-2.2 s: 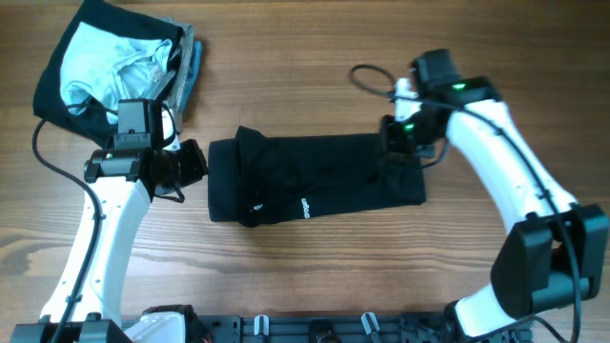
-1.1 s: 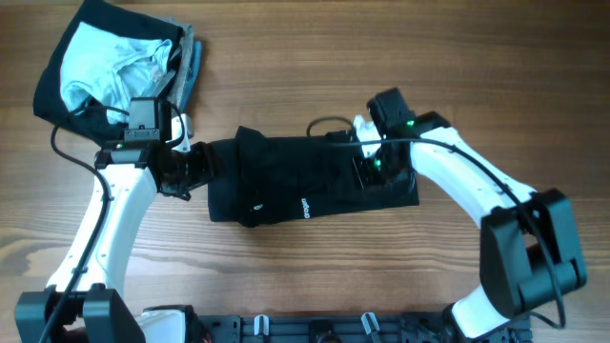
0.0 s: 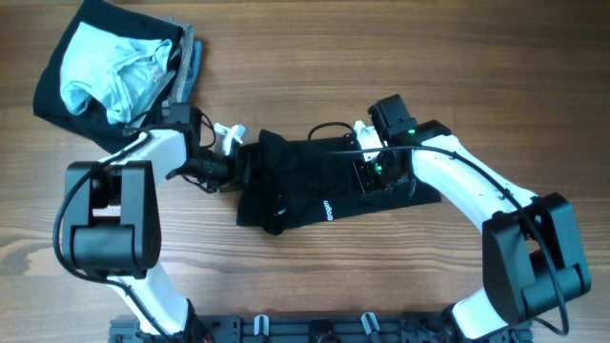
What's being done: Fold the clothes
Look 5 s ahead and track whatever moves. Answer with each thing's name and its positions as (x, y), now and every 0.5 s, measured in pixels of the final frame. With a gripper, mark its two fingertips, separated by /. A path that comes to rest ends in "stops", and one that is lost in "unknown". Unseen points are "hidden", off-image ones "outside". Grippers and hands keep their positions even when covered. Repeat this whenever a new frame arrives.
black garment with white logo: (332, 181) (339, 182) (323, 182) (314, 178) (320, 170) (325, 166) (326, 167) (327, 168) (325, 168) (326, 165) (328, 158)
robot's left gripper: (256, 183)/(269, 179) (243, 192)/(263, 180) (284, 203)/(284, 203) (270, 163)/(271, 163) (312, 176)/(338, 181) (327, 166)/(327, 166) (293, 140)/(298, 140) (282, 190)/(284, 190) (264, 187)/(283, 185) (291, 178)/(291, 178) (288, 126)/(290, 126)
robot's right gripper: (356, 186)/(358, 185) (360, 195)/(361, 194) (360, 195)/(361, 194) (396, 166)/(397, 166) (395, 168)/(399, 168) (408, 153)/(424, 158) (364, 164)/(386, 161) (390, 176)/(405, 179) (365, 135)/(366, 135) (367, 168)/(367, 168) (348, 135)/(350, 135)

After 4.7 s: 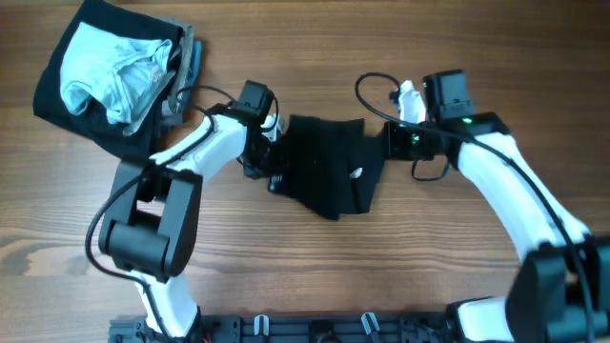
black garment with white logo: (327, 164) (329, 153) (334, 153) (339, 153) (334, 160) (186, 40) (151, 50) (117, 59) (103, 63) stops
robot's left gripper: (290, 172)/(290, 172) (269, 127)/(298, 117) (290, 186)/(325, 168) (317, 170)/(335, 155) (313, 169)/(314, 168) (171, 29)/(173, 28) (88, 90)/(118, 63) (118, 81)/(175, 84) (151, 120)/(213, 139) stops
robot's right gripper: (372, 145)/(374, 145) (338, 156)/(342, 158) (341, 166)/(345, 169) (341, 166)/(345, 169) (352, 170)/(355, 171) (380, 138)/(383, 139) (381, 141)/(384, 143) (407, 120)/(429, 119) (403, 142)/(444, 154) (422, 142)/(480, 118) (402, 188)/(447, 173)

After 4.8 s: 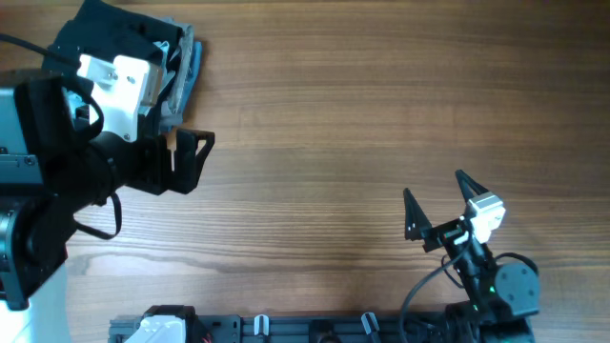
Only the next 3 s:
robot's left gripper: (150, 120)/(212, 139) (150, 120)/(212, 138) (149, 119)/(212, 138) (108, 130)/(178, 140) (150, 174)/(205, 181) (162, 180)/(212, 185) (162, 180)/(212, 185)
robot's right gripper: (407, 189)/(457, 172) (401, 188)/(444, 175) stops

